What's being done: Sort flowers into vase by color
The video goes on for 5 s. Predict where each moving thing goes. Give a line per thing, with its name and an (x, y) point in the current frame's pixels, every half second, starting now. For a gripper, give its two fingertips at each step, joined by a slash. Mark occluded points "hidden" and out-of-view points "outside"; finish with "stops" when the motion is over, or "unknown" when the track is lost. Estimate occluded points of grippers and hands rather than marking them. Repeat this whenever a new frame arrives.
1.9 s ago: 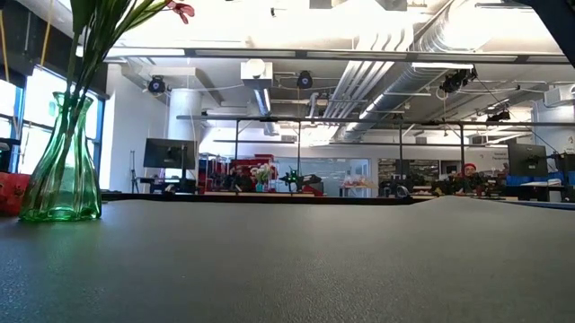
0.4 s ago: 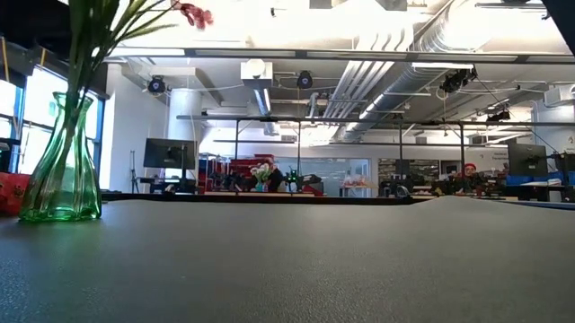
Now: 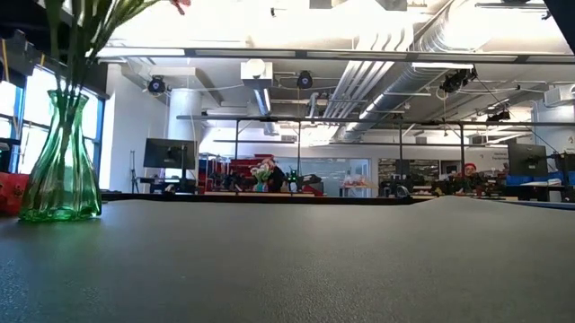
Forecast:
red flower with green stem: (13, 193) (13, 193) (13, 193) (13, 193) (13, 193) (13, 194) (13, 195) (35, 178) (89, 133) (127, 89) (170, 46)
pinkish-red flower with long leaves: (92, 57) (99, 66) stops
left gripper: (83, 27)/(75, 30) (97, 27)/(72, 38) (94, 58)/(65, 72) (95, 101)/(62, 100) (95, 144)/(59, 127) (87, 164)/(57, 154) (79, 184)/(54, 180) (90, 172)/(72, 172) (130, 113)/(121, 115) (163, 55)/(158, 58) (187, 7)/(182, 9)

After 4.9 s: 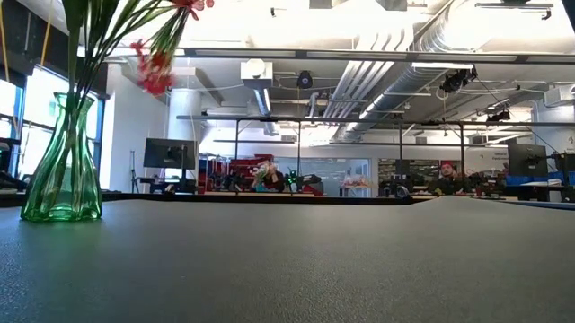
red flower with green stem: (162, 54) (203, 16) (218, 10) (221, 7) (229, 8) (247, 14) (252, 22) (244, 22) (245, 21) (248, 21) (206, 23)

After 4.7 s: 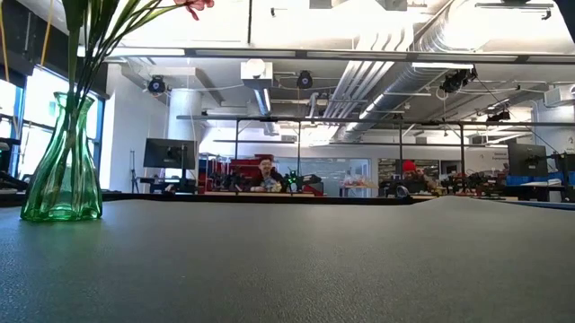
red flower with green stem: (250, 22) (176, 24) (103, 26) (86, 37) (83, 49) (81, 61) (81, 69) (83, 74) stops
left gripper: outside outside outside outside outside (93, 3)/(88, 5) (98, 16)/(91, 19) (104, 23)/(95, 27) (111, 8)/(83, 13) outside outside

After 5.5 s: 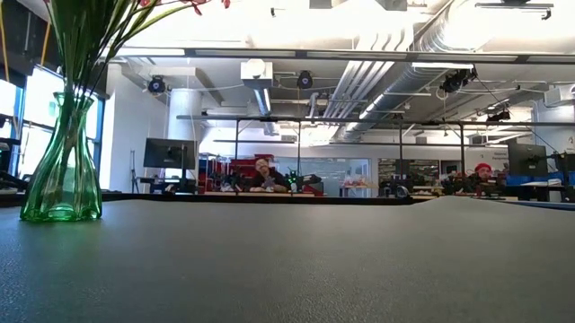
left gripper: outside outside (123, 17)/(116, 21) (140, 53)/(136, 58) (146, 70)/(143, 75) (145, 72)/(143, 76) (146, 76)/(144, 81) stops
right gripper: outside outside (412, 18)/(413, 13) (419, 56)/(420, 50) (425, 74)/(426, 69) (434, 77)/(434, 73) (438, 87)/(442, 77) (438, 96)/(446, 79) stops

